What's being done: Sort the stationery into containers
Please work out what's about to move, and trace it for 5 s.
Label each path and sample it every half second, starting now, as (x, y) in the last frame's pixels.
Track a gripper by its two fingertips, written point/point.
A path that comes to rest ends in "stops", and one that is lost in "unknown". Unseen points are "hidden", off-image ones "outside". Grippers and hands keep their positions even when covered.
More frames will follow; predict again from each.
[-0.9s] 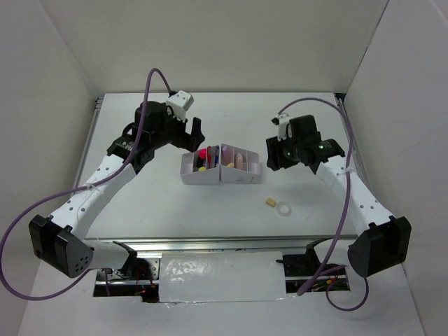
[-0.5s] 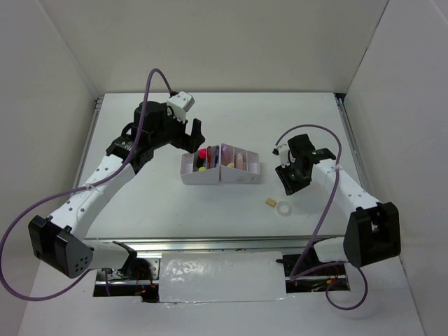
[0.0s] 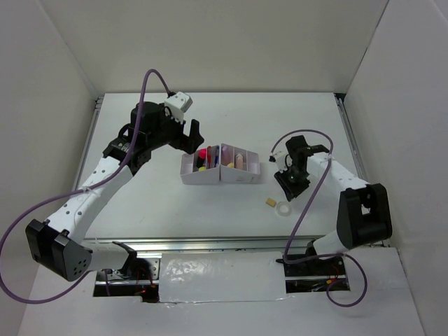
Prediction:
clear tape roll: (283, 209) (282, 209) (267, 199) (252, 204) (248, 211) (245, 215) (243, 218) (235, 220) (196, 148) (187, 153) hidden
robot's left gripper: (184, 127)/(203, 139) (184, 129)/(203, 140) (197, 140)/(209, 158) (235, 207)/(222, 225) (244, 202)/(233, 216) (245, 207)/(236, 216) (242, 215)/(239, 220) (237, 216)/(235, 222) (180, 139)/(186, 139) (178, 151)/(183, 151) (182, 161)/(186, 161)
robot's right gripper: (289, 200)/(294, 197) (287, 207)/(290, 205) (281, 191)/(281, 191) (255, 202)/(255, 202) (248, 210)/(248, 210) (245, 211)/(245, 211) (242, 213)/(245, 209) (263, 174)/(272, 167) (274, 187)/(285, 182) (271, 194)/(282, 189) (272, 196)/(285, 192)

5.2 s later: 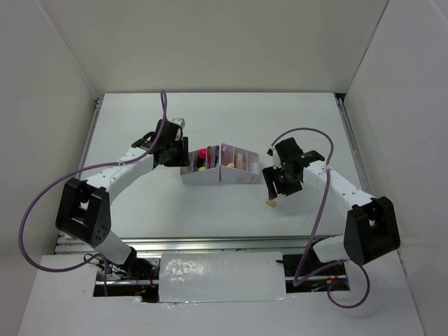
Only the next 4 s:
small tan eraser: (271, 202) (271, 202) (271, 204) (271, 205) (271, 200) (268, 148) (260, 155) (256, 166) hidden
robot's left gripper: (179, 163)/(189, 163) (180, 155)/(192, 155) (176, 151)/(195, 150) (177, 146)/(196, 145) (177, 145)/(196, 145) (176, 135)/(197, 137) (171, 132)/(192, 134) (162, 132)/(183, 133) (145, 131)/(166, 130)
robot's right gripper: (270, 198)/(285, 194) (268, 198)/(281, 196) (267, 203)/(281, 203) (267, 204)/(277, 205) (271, 202)/(273, 202) (270, 141)/(272, 141) (257, 148)/(260, 148) (252, 157)/(257, 157) (247, 147)/(264, 146)

